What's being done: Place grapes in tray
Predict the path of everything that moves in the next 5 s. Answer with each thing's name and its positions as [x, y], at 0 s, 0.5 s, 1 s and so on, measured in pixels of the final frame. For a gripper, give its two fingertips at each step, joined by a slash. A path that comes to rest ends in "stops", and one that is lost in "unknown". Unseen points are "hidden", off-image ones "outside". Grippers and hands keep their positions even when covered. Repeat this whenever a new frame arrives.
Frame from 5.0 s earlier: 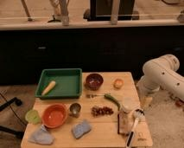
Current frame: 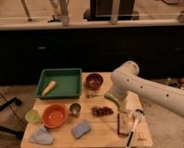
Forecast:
robot's right gripper: [122, 109]/[106, 94] [119, 109]/[104, 95] [117, 110]/[101, 96] [115, 110]/[99, 97] [113, 111]/[97, 99] [110, 112]/[95, 101] [108, 113]/[93, 103] [104, 112]/[96, 107] [99, 111]/[98, 111] [99, 111]/[98, 110] [102, 111]/[100, 110]

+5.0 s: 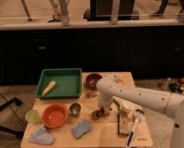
bunch of purple grapes: [100, 114] [98, 111] [97, 108] [95, 106] [93, 103] [91, 100] [89, 97] [87, 95] [85, 92] [83, 89] [81, 86]
robot's right gripper: [102, 111]/[100, 110] [104, 110]/[103, 109] [103, 107]/[102, 106] [100, 104]/[99, 104] [97, 101]/[96, 100] [94, 98]/[93, 97] [92, 94]/[91, 93] [90, 91]/[89, 90] [87, 89]/[86, 88] [85, 86]/[84, 85] [83, 84]/[82, 83]

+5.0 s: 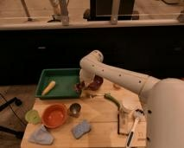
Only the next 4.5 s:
bunch of purple grapes: [81, 86] [80, 86] [78, 86] [76, 86] [75, 85] [73, 85] [71, 85] [70, 84] [68, 84] [66, 84]
robot's right gripper: [83, 84]/[82, 83] [81, 83]/[80, 82] [79, 82]/[78, 81] [76, 81]/[75, 80] [73, 81]/[72, 80] [71, 81]/[70, 80] [71, 82]/[69, 81] [70, 82]/[69, 81] [69, 82]/[68, 81] [71, 85]/[63, 79]

